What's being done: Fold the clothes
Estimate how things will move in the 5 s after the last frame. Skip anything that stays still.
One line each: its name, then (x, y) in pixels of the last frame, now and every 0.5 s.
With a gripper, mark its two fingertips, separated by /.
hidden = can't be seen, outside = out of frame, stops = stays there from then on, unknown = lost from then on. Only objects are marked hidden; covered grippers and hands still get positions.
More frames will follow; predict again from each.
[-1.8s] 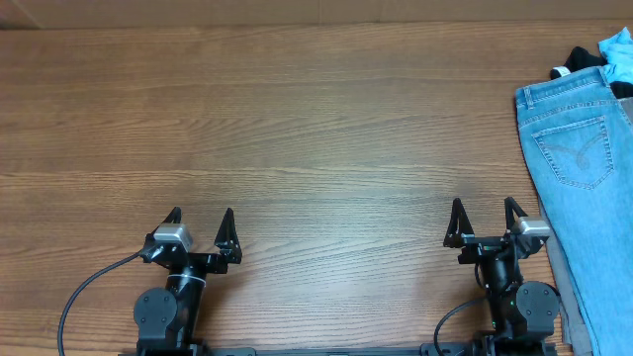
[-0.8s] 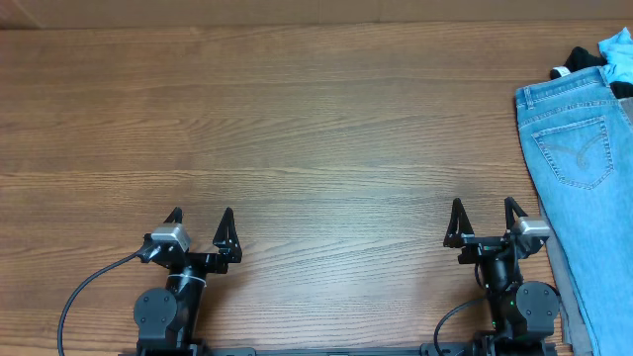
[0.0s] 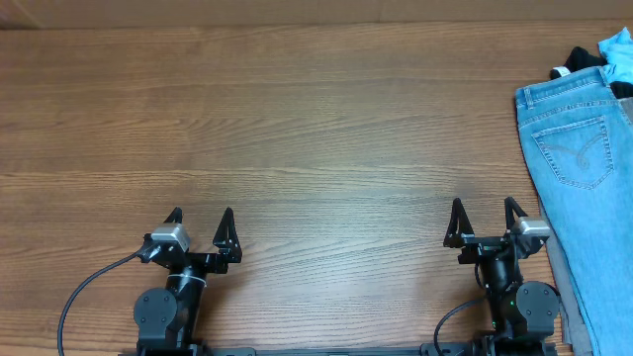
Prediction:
robot's right gripper: (456, 201)/(506, 199) (456, 201)/(506, 199) (456, 201)/(506, 199) (456, 201)/(506, 199) (456, 201)/(506, 199) (456, 201)/(506, 199) (456, 200)/(506, 199) (432, 217)/(456, 200) (458, 183)/(497, 165) (460, 80)/(509, 91) (473, 90)/(524, 93)

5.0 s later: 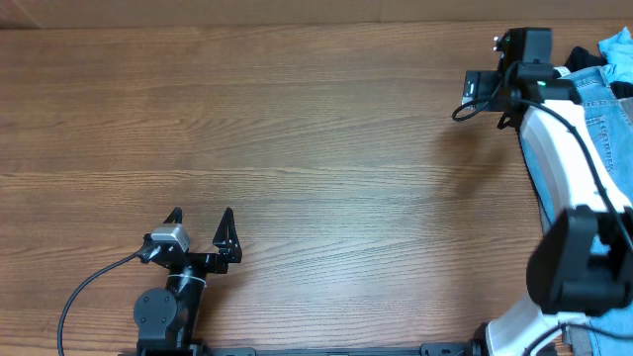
blue jeans: (590, 193) (590, 193) (590, 193) (590, 193) (590, 193) (590, 192) (590, 189) (587, 179) (580, 175) (578, 189) (575, 195)
robot's right gripper: (473, 90)/(524, 93) (486, 113)/(533, 111) (509, 111)/(555, 110) (512, 111)/(558, 112) (526, 114)/(542, 114) (536, 107)/(537, 108) (551, 88)/(551, 89) outside (604, 28)/(605, 29) (531, 68)/(532, 68) (501, 82)/(524, 90)

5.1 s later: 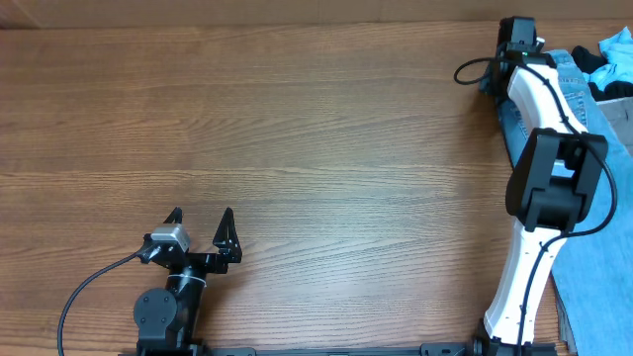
blue jeans: (575, 196) (575, 196) (575, 196) (580, 195) (585, 193) (604, 173) (525, 187) (389, 203) (300, 221) (295, 223) (295, 223)
robot's right gripper: (496, 85)/(523, 94) (490, 94)/(517, 102) (494, 98)/(519, 103) (511, 104)/(513, 104) (517, 97)/(519, 97) (600, 21)/(603, 22) outside (230, 87)/(232, 87) (153, 134)/(190, 126) (312, 49)/(364, 58) (486, 35)/(538, 72)

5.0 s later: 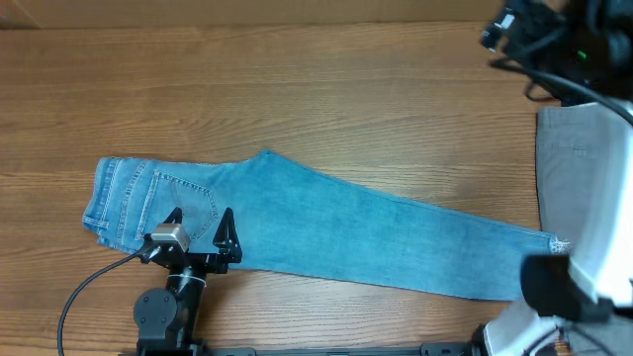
blue jeans: (295, 223) (295, 223) (295, 223) (295, 223) (295, 223) (295, 223) (295, 223) (295, 223) (270, 209) (261, 214) (253, 219)
robot's left gripper: (182, 209)/(229, 209) (182, 209)/(229, 209) (182, 209)/(229, 209) (188, 201)/(235, 208) (174, 199)/(229, 202) (198, 185)/(211, 185) (199, 197)/(199, 197) (195, 200)/(195, 200) (167, 199)/(167, 199) (140, 211)/(140, 211) (115, 244)/(138, 211)
robot's right gripper: (486, 35)/(538, 72) (499, 186)/(550, 223) (463, 224)/(484, 242) (449, 217)/(476, 243) (446, 214)/(476, 242) (448, 222)/(474, 245) (452, 252)/(452, 252) (445, 262)/(445, 262) (424, 230)/(424, 230) (430, 191)/(431, 192) (486, 131)/(523, 167)

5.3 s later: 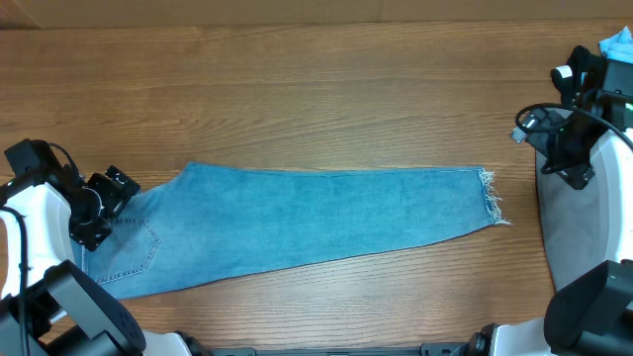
blue jeans: (247, 222) (247, 222) (247, 222) (247, 222) (249, 224) (261, 220) (247, 222) stops
robot's left gripper: (113, 230)/(142, 190) (129, 223)/(157, 185) (130, 224)/(158, 186) (130, 224)/(158, 186) (130, 224)/(158, 186) (150, 215)/(182, 182) (159, 216)/(194, 185) stops
robot's right gripper: (520, 137)/(562, 170) (482, 171)/(520, 197) (467, 188)/(502, 211) (456, 196)/(478, 211) (471, 215)/(471, 215) (484, 195)/(484, 195) (414, 190)/(414, 190) (403, 201)/(403, 201) (370, 202)/(409, 213) (425, 176)/(464, 194) (410, 204)/(440, 218)

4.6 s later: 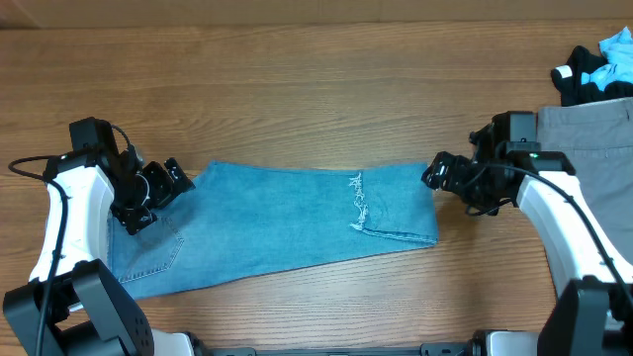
blue jeans: (247, 222) (247, 222) (249, 222) (282, 216) (270, 219) (266, 219) (273, 218) (267, 220) (251, 223) stops
robot's right gripper: (422, 179)/(461, 197) (411, 208)/(435, 219) (426, 216)/(427, 216) (464, 194)/(465, 194) (398, 198)/(398, 198) (408, 200)/(409, 200) (450, 184)/(450, 184) (426, 191)/(426, 191) (348, 211)/(353, 212) (298, 214)/(327, 215) (331, 199)/(335, 199)

